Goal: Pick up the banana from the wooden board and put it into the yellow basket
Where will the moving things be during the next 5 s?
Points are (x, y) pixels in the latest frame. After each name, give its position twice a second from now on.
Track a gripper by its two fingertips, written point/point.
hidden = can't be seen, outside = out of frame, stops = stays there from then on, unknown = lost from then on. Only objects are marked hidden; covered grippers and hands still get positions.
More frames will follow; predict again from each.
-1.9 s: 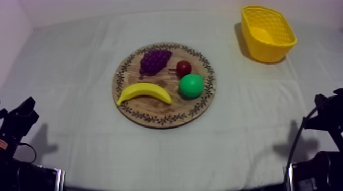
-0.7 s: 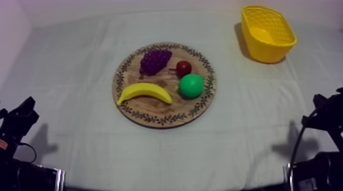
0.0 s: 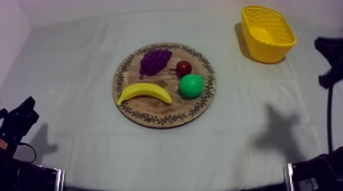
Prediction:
yellow banana: (145, 92) (145, 92) (145, 92) (145, 92) (145, 92) (145, 92) (145, 92) (145, 92) (146, 93) (149, 64) (190, 18)
robot's right gripper: (315, 43)/(316, 42) (252, 4)/(252, 3) (180, 47)/(181, 45) (165, 71)/(171, 41) (152, 84)/(157, 54) (148, 88)/(152, 63) (149, 92)/(152, 70) (148, 98)/(151, 78) (150, 97)/(151, 85) (149, 74)/(150, 61) (184, 10)/outside

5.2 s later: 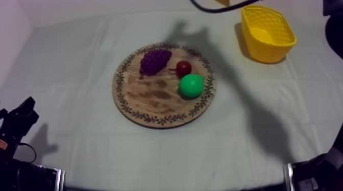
yellow banana: (215, 0) (246, 0) (266, 6) (268, 19) (269, 26) (270, 33) (270, 34) (266, 39) stops
robot's right gripper: outside outside (263, 4)/(271, 2) (269, 24)/(276, 22) (267, 31)/(275, 28) (270, 28)/(277, 27) (287, 23)/(288, 23) (311, 26)/(313, 27) (313, 59)/(314, 59) (315, 90)/(315, 90) (315, 101)/(315, 101)

